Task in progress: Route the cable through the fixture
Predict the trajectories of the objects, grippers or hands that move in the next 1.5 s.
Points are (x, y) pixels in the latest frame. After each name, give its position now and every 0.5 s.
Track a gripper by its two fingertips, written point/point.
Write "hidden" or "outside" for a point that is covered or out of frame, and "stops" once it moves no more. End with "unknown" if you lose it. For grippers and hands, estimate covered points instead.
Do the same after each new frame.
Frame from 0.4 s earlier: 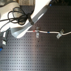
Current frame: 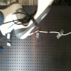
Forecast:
robot gripper: (16, 27)/(16, 28) (23, 27)/(22, 28) (21, 25)/(20, 26) (20, 24)/(19, 25)

